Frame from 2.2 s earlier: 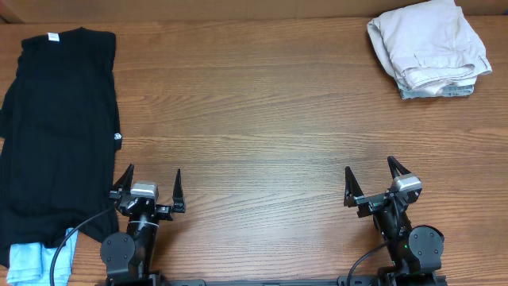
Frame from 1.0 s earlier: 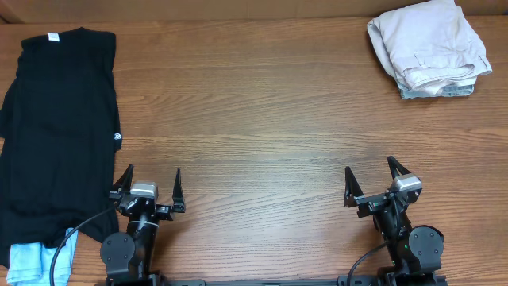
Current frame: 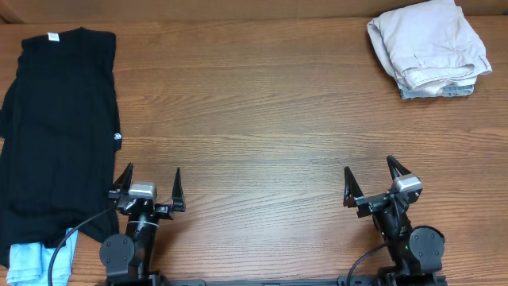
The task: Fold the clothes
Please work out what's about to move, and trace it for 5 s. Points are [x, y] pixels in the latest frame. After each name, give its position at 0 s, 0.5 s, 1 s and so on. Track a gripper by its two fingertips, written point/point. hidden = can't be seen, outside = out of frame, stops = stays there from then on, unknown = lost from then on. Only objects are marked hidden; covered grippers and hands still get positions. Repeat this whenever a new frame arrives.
black t-shirt: [60, 141] [60, 141] [60, 141] [60, 141] [60, 141] [60, 141] [60, 141] [74, 134] [126, 122] [197, 121] [267, 127]
robot's left gripper: [134, 164]/[177, 168] [121, 159]/[170, 164] [113, 136]/[161, 136] [118, 112]/[159, 107] [105, 155]/[131, 148] [97, 159]/[121, 154] [113, 168]/[124, 167] [125, 158]/[125, 158] [157, 74]/[157, 74] [294, 62]/[295, 62] [295, 58]/[327, 74]
robot's right gripper: [347, 167]/[387, 156] [353, 167]/[396, 152] [358, 134]/[403, 124] [334, 113]/[368, 110] [331, 119]/[361, 119] [331, 122]/[361, 122] [331, 123]/[361, 123] [331, 123]/[361, 123] [332, 123]/[359, 123] [368, 117]/[396, 127] [382, 118]/[416, 132]

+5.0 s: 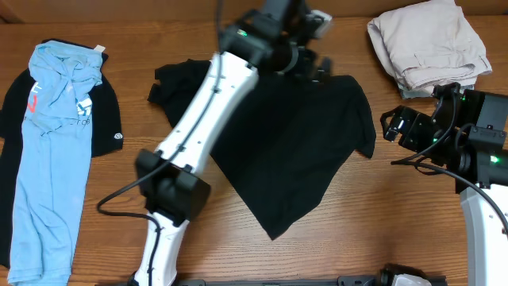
black t-shirt: [267, 127] [267, 127] [267, 127] [266, 127] [262, 127] [243, 132] [240, 133] [240, 133] [244, 135] stops
robot's left gripper: [295, 58]/[327, 74] [150, 82]/[190, 79] [142, 111]/[174, 110] [157, 92]/[183, 96] [167, 97]/[167, 97] [150, 78]/[150, 78] [161, 78]/[161, 78] [161, 78]/[161, 78] [184, 92]/[184, 92] stops
robot's right gripper: [382, 118]/[416, 132] [364, 120]/[394, 129] [331, 131]/[358, 136] [331, 133]/[356, 137] [333, 139]/[356, 143] [316, 148]/[339, 150] [299, 158]/[321, 158] [315, 164]/[320, 165] [350, 106]/[358, 109] [307, 132]/[328, 134] [311, 142]/[324, 144]

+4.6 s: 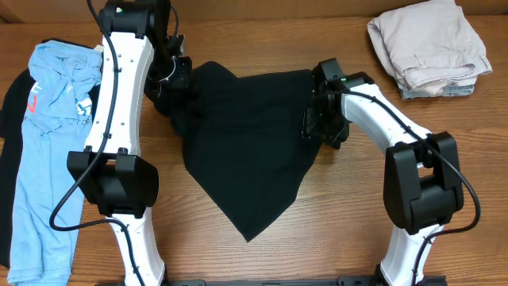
black t-shirt: [246, 137] [247, 137] [269, 121] [282, 114] [281, 117] stops
robot's left gripper: [183, 96]/[183, 96] [183, 95]/[183, 95] [182, 101]/[182, 101] [172, 102]/[198, 100] [158, 100]/[201, 96] [170, 138]/[212, 134] [174, 157]/[212, 152] [170, 156]/[206, 154] [175, 158]/[201, 157] [176, 165]/[195, 166] [183, 164]/[183, 164]
robot's right gripper: [307, 136]/[328, 138] [314, 142]/[320, 143] [356, 100]/[356, 100] [363, 88]/[376, 94] [356, 110]/[373, 117] [325, 163]/[344, 169] [325, 186]/[345, 194] [326, 191]/[329, 192] stops

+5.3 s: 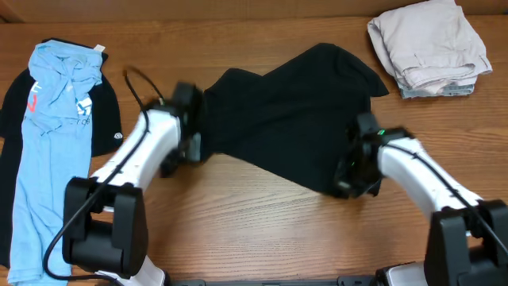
black t-shirt: [285, 120] [259, 90] [256, 100] [258, 121] [259, 131] [258, 125] [257, 118] stops
robot's left gripper: [176, 155]/[176, 155] [136, 33]/[136, 33] [25, 37]/[26, 37] [20, 48]/[21, 48] [119, 6]/[119, 6] [161, 37]/[161, 37] [180, 81]/[182, 81] [171, 85]/[207, 86] [132, 40]/[186, 42] [168, 128]/[217, 128] [211, 189]/[238, 190]
robot's right gripper: [345, 187]/[345, 187] [403, 102]/[403, 102] [477, 108]/[477, 108] [462, 94]/[463, 94] [391, 38]/[392, 38] [363, 54]/[364, 54] [359, 83]/[361, 83] [353, 92]/[379, 98] [393, 67]/[427, 77] [392, 115]/[425, 128] [366, 138]/[393, 150]

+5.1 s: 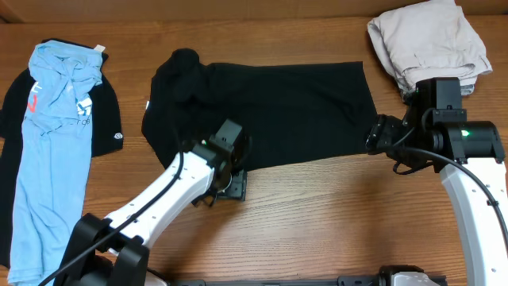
robot's left gripper: [213, 191]/[238, 193] [212, 186]/[238, 192] [201, 173]/[228, 180] [210, 179]/[227, 183] [216, 180]/[232, 186] [209, 191]/[223, 196] [201, 208]/[212, 208] [204, 197]/[211, 196] [186, 182]/[191, 181] [181, 162]/[209, 160] [198, 171]/[204, 171]

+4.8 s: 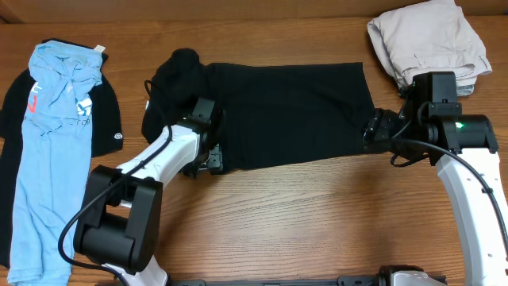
black t-shirt: [256, 116] [255, 124] [255, 123] [255, 122] [254, 126] [253, 120] [251, 115] [251, 115] [250, 116] [258, 120] [278, 125]
robot's left gripper: [188, 165]/[212, 164] [192, 187]/[192, 188] [192, 173]/[193, 173] [191, 173]/[192, 173] [172, 176]/[173, 176] [178, 119]/[180, 119] [164, 89]/[200, 87] [137, 106]/[175, 98] [126, 106]/[164, 96] [120, 110]/[158, 99] [120, 117]/[158, 107]
robot's right gripper: [363, 130]/[390, 142] [361, 133]/[387, 144] [357, 147]/[378, 156] [356, 153]/[370, 162] [368, 185]/[368, 185] [371, 123]/[372, 123] [352, 98]/[377, 107] [349, 114]/[378, 123] [343, 121]/[365, 128] [370, 144]/[374, 146] [363, 120]/[367, 122]

